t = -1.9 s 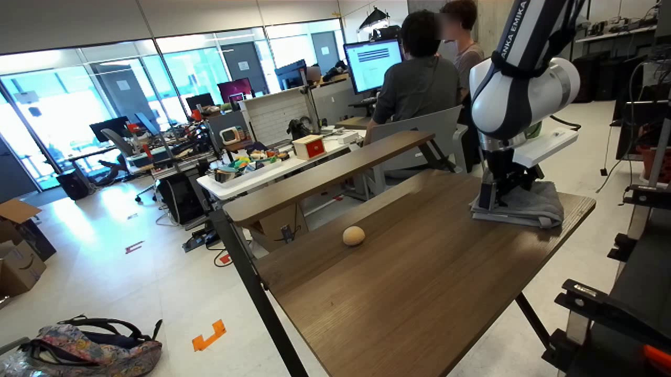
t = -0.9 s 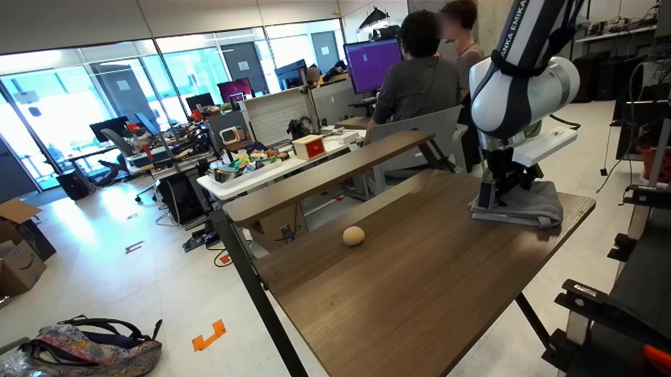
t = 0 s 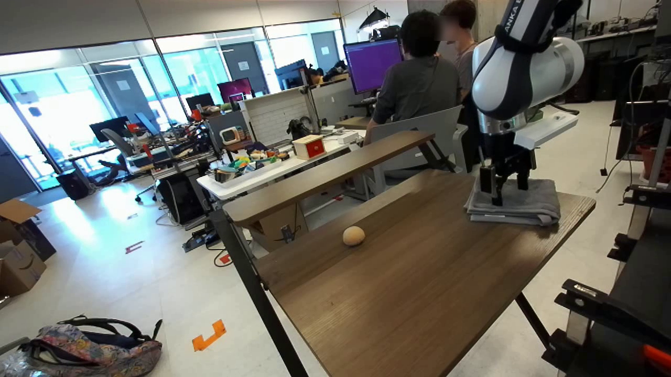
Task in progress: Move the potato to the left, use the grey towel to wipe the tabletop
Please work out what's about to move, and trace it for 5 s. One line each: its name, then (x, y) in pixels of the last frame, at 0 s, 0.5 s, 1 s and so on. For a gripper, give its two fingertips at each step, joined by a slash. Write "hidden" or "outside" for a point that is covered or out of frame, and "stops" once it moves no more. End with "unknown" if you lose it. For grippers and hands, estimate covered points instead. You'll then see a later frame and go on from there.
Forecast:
grey folded towel: (514, 202) (503, 203) (446, 202) (437, 198) (446, 205) (447, 228) (441, 245) (438, 251) (435, 253) (432, 256) (400, 288)
gripper: (524, 189)/(500, 205) (515, 197)/(489, 210) (460, 202)/(430, 205) (447, 196)/(418, 198) (464, 197)/(435, 205) (466, 225)/(439, 238) (455, 244)/(427, 262) (449, 240)/(422, 257) (433, 234)/(404, 247) (450, 250)/(421, 265) (421, 282)/(387, 294)

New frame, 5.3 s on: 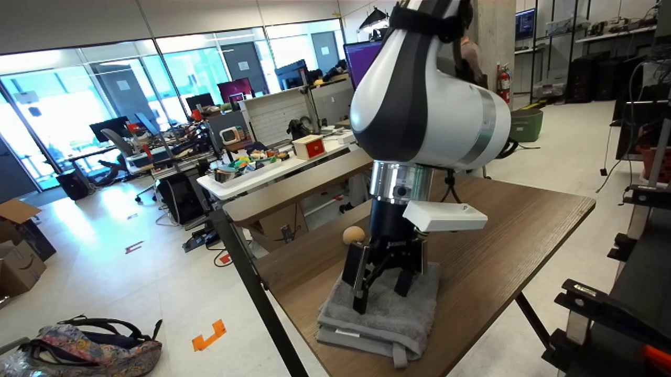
grey folded towel: (380, 309) (407, 272) (434, 235) (457, 200) (422, 203) (430, 211) (450, 211) (454, 210) stops
gripper: (400, 298)/(362, 310) (419, 258)/(384, 265) (475, 216)/(443, 229) (473, 198)/(443, 209) (439, 197)/(411, 204) (433, 217)/(406, 227) (487, 190)/(463, 206) (500, 190)/(476, 208) (455, 172)/(430, 186) (461, 181)/(436, 196) (474, 197)/(449, 212)

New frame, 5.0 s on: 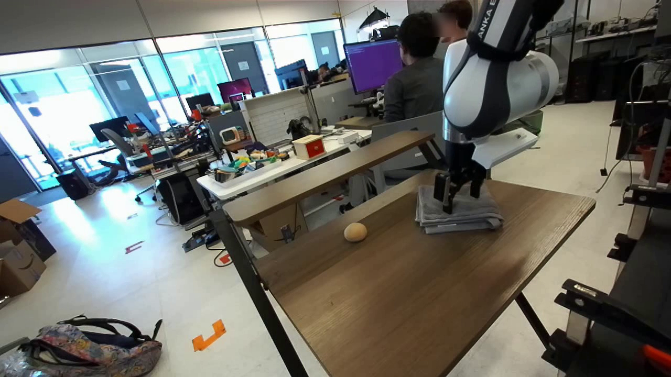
grey folded towel: (458, 208) (463, 207) (486, 203) (537, 204) (539, 209) (492, 203) (437, 220) (423, 292) (447, 285) (490, 217) (475, 214)
gripper: (474, 197)/(449, 212) (475, 200)/(450, 215) (500, 203)/(476, 221) (553, 199)/(537, 223) (549, 206)/(537, 231) (508, 190)/(489, 210) (452, 220)/(429, 237) (436, 286)/(414, 315) (457, 275)/(437, 302) (504, 213)/(484, 233) (455, 174)/(429, 183)

